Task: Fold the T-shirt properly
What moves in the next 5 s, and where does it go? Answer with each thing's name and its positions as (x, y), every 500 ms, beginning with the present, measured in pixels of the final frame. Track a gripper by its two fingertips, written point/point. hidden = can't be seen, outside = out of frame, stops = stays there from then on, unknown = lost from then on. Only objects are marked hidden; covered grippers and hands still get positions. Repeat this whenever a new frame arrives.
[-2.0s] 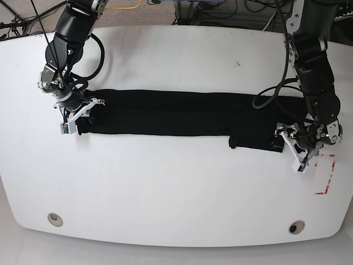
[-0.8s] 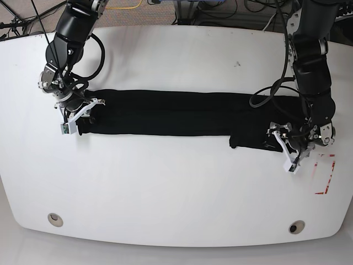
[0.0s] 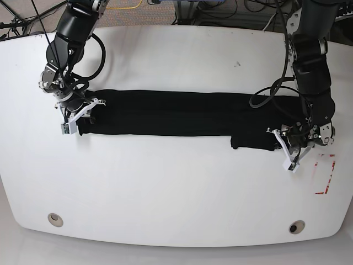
black T-shirt: (199, 116) (200, 116) (201, 117) (197, 115) (195, 114) (195, 114) (195, 114) (196, 113) (195, 112) stops
robot's left gripper: (274, 150)/(274, 149) (285, 163)/(284, 163) (295, 159)/(295, 158) (301, 140)/(300, 140) (298, 124)/(298, 124) (312, 133)/(289, 118) (325, 152)/(299, 141) (296, 136)/(289, 131) (282, 117)/(282, 116) stops
robot's right gripper: (99, 120)/(94, 120) (101, 121)/(96, 121) (100, 121)/(96, 121) (101, 121)/(96, 121) (101, 121)/(96, 121) (101, 121)/(96, 121) (101, 121)/(96, 121) (101, 120)/(94, 120) (104, 133)/(86, 132) (80, 131)/(68, 125) (85, 122)/(73, 115)

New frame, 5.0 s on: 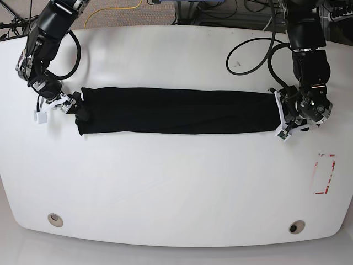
black T-shirt: (193, 111) (193, 111) (190, 111) (181, 110) (175, 109) (179, 110) (183, 112) (185, 112) (191, 112) stops
robot's left gripper: (282, 116)/(282, 115) (282, 116)/(282, 115) (285, 116)/(284, 115) (277, 114)/(277, 114) (254, 116)/(254, 115) (242, 115)/(242, 114) (237, 114)/(237, 114) stops
robot's right gripper: (85, 122)/(73, 115) (98, 120)/(85, 114) (101, 117)/(92, 114) (95, 112)/(94, 112) (68, 116)/(66, 115) (72, 125)/(69, 125) (116, 121)/(114, 121) (130, 128)/(128, 128) (144, 127)/(142, 127) (167, 123)/(147, 125) (173, 126)/(151, 132)

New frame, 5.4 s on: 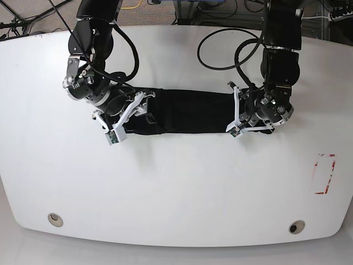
robot's left gripper: (236, 112)/(236, 112) (236, 112)/(236, 112) (236, 112)/(236, 112) (236, 112)/(236, 112) (236, 112)/(236, 112) (236, 113)/(236, 113) (240, 119)/(236, 115) (280, 147)/(255, 135) (296, 133)/(275, 128) (282, 125)/(263, 122) (265, 124)/(252, 121)
robot's right gripper: (156, 123)/(139, 128) (172, 125)/(156, 131) (182, 117)/(167, 123) (190, 133)/(174, 142) (150, 130)/(135, 135) (127, 118)/(122, 119) (130, 119)/(124, 120) stops

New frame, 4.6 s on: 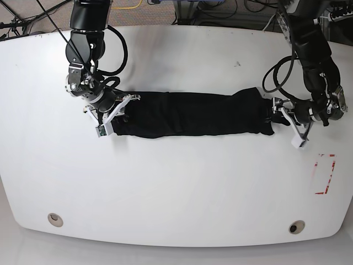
black T-shirt: (192, 114) (192, 114) (192, 114) (187, 119) (175, 119) (169, 119) (164, 120) (158, 120) (155, 119) (153, 118) (152, 117)
robot's left gripper: (279, 126)/(260, 123) (262, 122)/(252, 120) (257, 117)/(255, 117) (237, 134)/(236, 133) (200, 132)/(198, 130) (175, 142)/(174, 140) (160, 148)/(158, 146) (157, 143)/(156, 141) (141, 139)/(140, 137) (135, 136)/(134, 134) (133, 137)/(132, 135)
robot's right gripper: (129, 120)/(124, 121) (129, 120)/(124, 121) (129, 120)/(124, 121) (129, 120)/(124, 121) (129, 121)/(124, 121) (129, 121)/(124, 122) (129, 121)/(124, 121) (129, 121)/(124, 122) (131, 121)/(126, 122) (131, 121)/(126, 122) (137, 120)/(120, 122)

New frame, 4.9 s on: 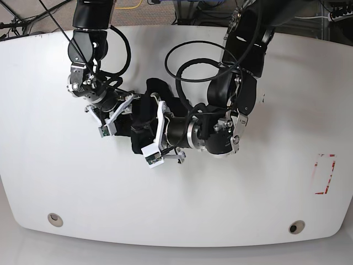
black T-shirt: (153, 116) (149, 117) (145, 118) (142, 118) (140, 118) (139, 118) (138, 118) (137, 118) (141, 117) (147, 117) (150, 118)
robot's left gripper: (134, 135)/(134, 133) (129, 138)/(129, 136) (127, 136)/(126, 134) (127, 136)/(126, 134) (128, 136)/(127, 134) (130, 137)/(129, 135) (128, 135)/(127, 133) (118, 130)/(117, 128) (110, 126)/(109, 125) (107, 129)/(107, 127) (110, 137)/(104, 120)
robot's right gripper: (135, 120)/(123, 122) (121, 132)/(99, 133) (114, 126)/(95, 126) (106, 120)/(102, 120) (99, 116)/(95, 115) (98, 116)/(94, 116) (98, 116)/(94, 116) (100, 116)/(96, 116) (112, 117)/(108, 116) (136, 117)/(132, 117) (136, 117)/(132, 117)

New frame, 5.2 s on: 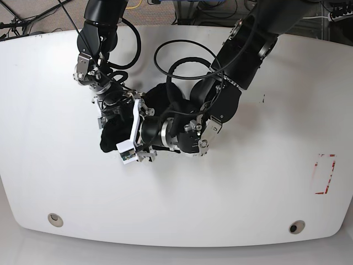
black T-shirt: (151, 118) (154, 117) (156, 116) (156, 117) (156, 116) (156, 115) (157, 114) (159, 110) stops
robot's left gripper: (112, 143)/(104, 120) (110, 164)/(99, 138) (132, 199)/(116, 173) (201, 188)/(184, 166) (205, 172)/(191, 155) (182, 166)/(168, 150) (179, 155)/(165, 139) (188, 141)/(176, 128) (190, 148)/(177, 133) (185, 171)/(171, 154) (188, 158)/(175, 144)
robot's right gripper: (137, 117)/(132, 117) (137, 117)/(132, 117) (135, 115)/(131, 115) (118, 123)/(113, 123) (104, 130)/(99, 130) (131, 142)/(126, 143) (137, 134)/(132, 135) (132, 124)/(128, 125) (129, 123)/(125, 124) (125, 120)/(120, 122) (137, 101)/(132, 102)

